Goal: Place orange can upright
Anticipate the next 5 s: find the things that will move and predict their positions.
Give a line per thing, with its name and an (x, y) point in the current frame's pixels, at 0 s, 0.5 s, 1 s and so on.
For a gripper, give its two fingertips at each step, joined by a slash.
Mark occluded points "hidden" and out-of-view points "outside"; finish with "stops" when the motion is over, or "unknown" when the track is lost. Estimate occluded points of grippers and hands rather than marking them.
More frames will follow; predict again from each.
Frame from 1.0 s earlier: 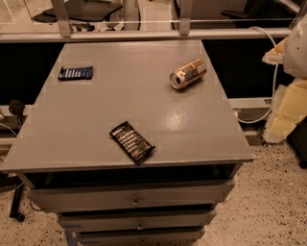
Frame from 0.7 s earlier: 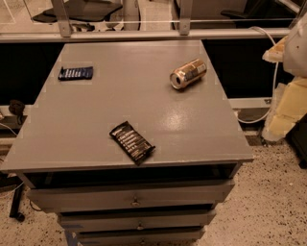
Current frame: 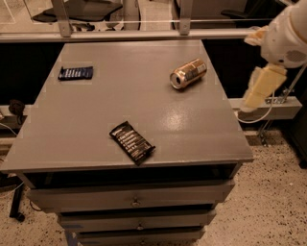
orange can: (189, 74) (189, 74) (189, 74) (189, 74) (189, 74) (189, 74) (189, 74) (189, 74) (189, 74) (189, 72) (191, 65)
robot gripper: (246, 40)/(244, 109) (228, 26)/(229, 89) (210, 18)/(217, 78) (191, 27)/(209, 81) (178, 37)/(206, 86) (171, 44)/(205, 89) (168, 49)/(205, 90) (167, 57)/(202, 90) (173, 70)/(194, 87) (175, 68)/(192, 83) (177, 61)/(191, 76)

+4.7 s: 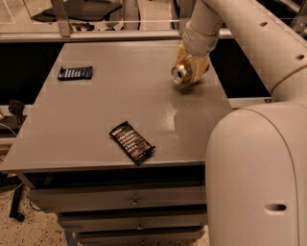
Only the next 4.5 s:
orange can: (190, 70) (191, 62) (186, 55) (180, 53) (177, 60) (179, 66) (181, 71) (183, 75) stops
robot gripper: (176, 66)/(192, 82) (177, 58)/(190, 74) (174, 51)/(183, 66) (171, 49)/(175, 62) (170, 53)/(171, 65) (173, 58)/(173, 71) (176, 63)/(174, 77) (179, 67)/(176, 80) (184, 65)/(182, 87) (196, 61)/(195, 95)

